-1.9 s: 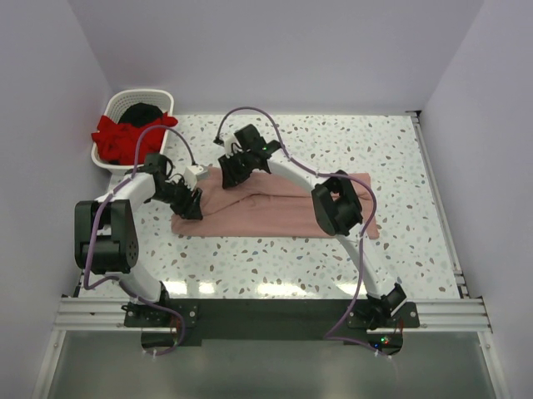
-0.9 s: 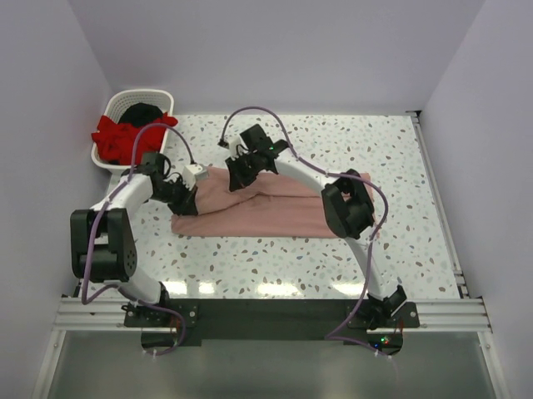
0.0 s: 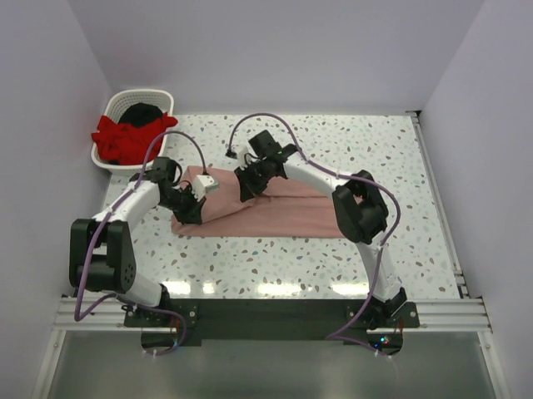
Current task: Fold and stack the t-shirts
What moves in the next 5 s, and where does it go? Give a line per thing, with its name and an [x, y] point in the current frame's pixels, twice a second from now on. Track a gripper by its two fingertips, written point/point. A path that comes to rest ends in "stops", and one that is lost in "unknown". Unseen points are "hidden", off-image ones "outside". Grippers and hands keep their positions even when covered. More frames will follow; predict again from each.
robot's left gripper: [202, 223]/[202, 223] [204, 206]/[204, 206] [203, 186]/[207, 190] [205, 201]/[211, 206] [208, 208]/[210, 209] [227, 138]/[233, 142] [229, 175]/[236, 178] [252, 168]/[258, 171] [246, 165]/[253, 170] [231, 171]/[239, 175] [234, 165]/[241, 168]
robot's right gripper: [241, 200]/[241, 200] [245, 199]/[245, 199] [249, 187]/[252, 185] [315, 179]/[320, 176] [336, 197]/[337, 196] [306, 254]/[309, 250] [297, 234]/[299, 232] [288, 248]/[290, 246] [281, 162]/[284, 160] [278, 165]/[282, 164] [297, 169]/[299, 169]

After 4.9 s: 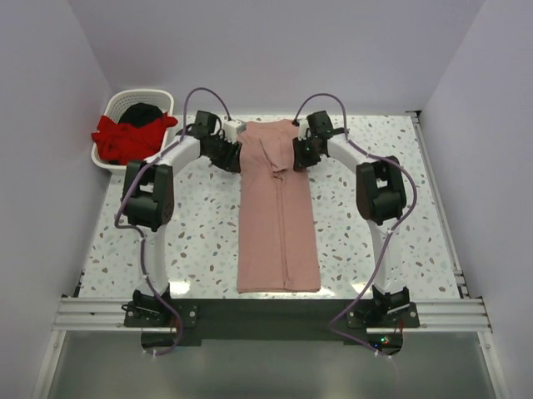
pink printed t-shirt: [277, 209] [279, 208] [277, 201] [275, 195] [275, 195] [275, 195] [275, 195] [275, 195] [275, 193] [276, 183] [277, 174]
robot's left gripper: [233, 167]/[241, 170] [246, 162]/[249, 164] [252, 162]/[255, 164] [250, 152]/[254, 154] [214, 108]/[233, 121] [220, 194]/[223, 222] [235, 255]/[230, 272] [239, 261]/[236, 272] [238, 273]/[238, 273] [245, 232]/[245, 232] [251, 187]/[251, 187]
robot's right gripper: [294, 168]/[297, 168] [299, 168]/[303, 167] [300, 160]/[303, 159] [300, 147]/[305, 145] [297, 118]/[321, 105] [295, 223]/[303, 197] [298, 279]/[296, 263] [298, 279]/[296, 267] [298, 277]/[298, 277] [300, 237]/[300, 237] [298, 196]/[298, 196]

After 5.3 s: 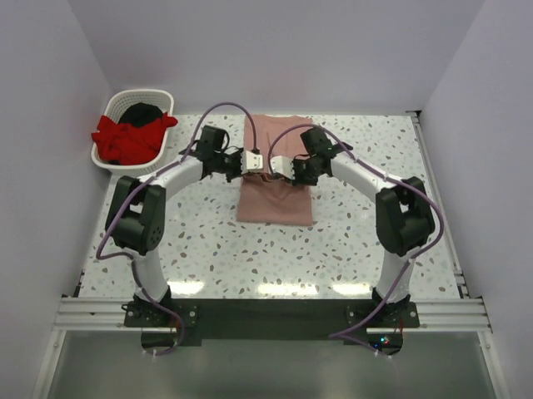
pink printed t-shirt: [277, 170] [276, 168] [276, 167] [276, 167] [276, 167] [277, 167] [277, 165] [277, 160] [277, 154] [279, 177] [281, 197]
robot's left gripper: [253, 173]/[253, 173] [251, 170]/[251, 170] [231, 144]/[236, 154] [245, 196]/[250, 199] [244, 209]/[249, 210] [239, 194]/[242, 208] [248, 210]/[247, 222] [246, 213]/[246, 213] [247, 181]/[247, 181] [244, 230]/[244, 230] [248, 188]/[248, 188]
robot's right gripper: [296, 183]/[296, 183] [295, 179]/[295, 179] [300, 163]/[303, 151] [290, 209]/[293, 207] [296, 214]/[300, 214] [306, 209]/[310, 197] [306, 221]/[307, 209] [307, 214]/[307, 214] [311, 179]/[311, 179] [325, 228]/[325, 228] [318, 195]/[318, 195]

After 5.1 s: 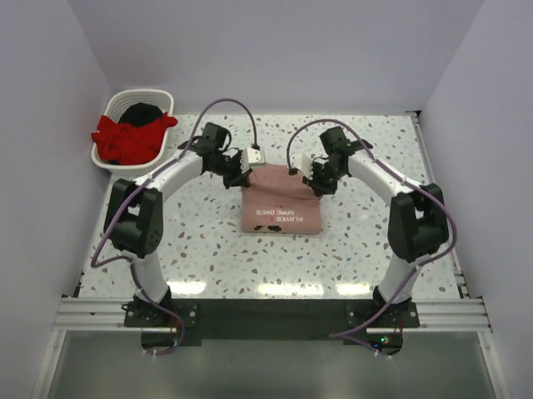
pink printed t-shirt: [281, 199] [279, 211] [276, 226] [272, 238] [272, 238] [272, 239] [273, 243] [273, 243] [274, 241] [275, 238] [275, 236]
robot's left gripper: [249, 185]/[249, 185] [249, 201]/[249, 201] [237, 219]/[238, 225] [261, 215]/[261, 226] [268, 225]/[267, 233] [270, 237]/[270, 237] [270, 233]/[270, 233] [269, 232]/[269, 232] [270, 227]/[270, 227] [277, 202]/[277, 202] [272, 204]/[272, 204]
robot's right gripper: [317, 194]/[317, 194] [312, 202]/[312, 202] [310, 243]/[312, 233] [286, 207]/[290, 203] [279, 215]/[283, 212] [274, 226]/[277, 223] [282, 220]/[284, 217] [279, 211]/[280, 209] [277, 225]/[278, 225] [278, 228]/[278, 228] [280, 222]/[280, 221]

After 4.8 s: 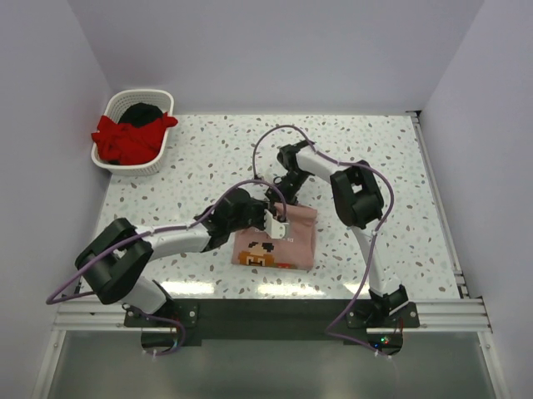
pink printed t-shirt: [275, 236] [275, 235] [275, 235] [277, 229] [277, 228] [277, 228] [277, 228] [278, 225] [279, 220] [279, 211] [278, 206]
robot's left gripper: [273, 203]/[273, 203] [272, 203]/[272, 203] [272, 197]/[272, 203] [260, 178]/[262, 195] [245, 181]/[250, 193] [251, 183]/[255, 194] [254, 189]/[258, 199] [255, 193]/[255, 193] [248, 185]/[248, 185] [246, 178]/[247, 179] [241, 171]/[251, 178]
robot's right gripper: [279, 226]/[279, 225] [281, 214]/[281, 214] [280, 217]/[281, 216] [290, 200]/[294, 190] [314, 184]/[321, 172] [308, 208]/[315, 198] [309, 210]/[314, 202] [316, 207]/[316, 207] [323, 199]/[323, 199] [320, 185]/[320, 184] [306, 183]/[322, 171]

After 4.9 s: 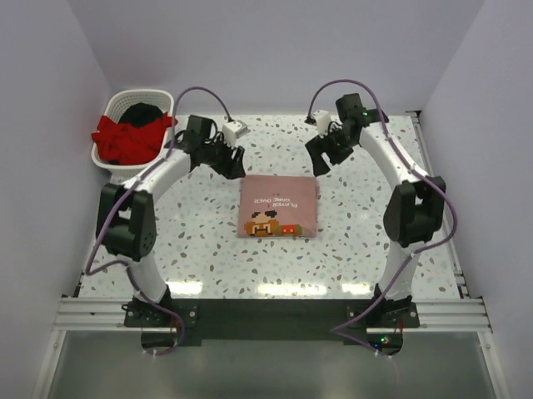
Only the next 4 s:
pink printed t-shirt: [278, 206] [278, 207] [277, 207] [271, 208] [238, 213] [165, 223] [142, 228] stops
robot's left gripper: [235, 167]/[245, 175] [260, 223]/[267, 224] [244, 212]/[253, 214] [273, 195]/[287, 209] [229, 203]/[242, 217] [156, 220]/[169, 233] [135, 222]/[145, 237] [129, 183]/[144, 202] [204, 144]/[225, 159]
robot's right gripper: [314, 175]/[329, 163] [288, 238]/[302, 238] [302, 236]/[312, 242] [320, 218]/[338, 212] [325, 219]/[344, 213] [326, 206]/[346, 199] [328, 209]/[349, 201] [327, 201]/[348, 193] [327, 203]/[348, 195]

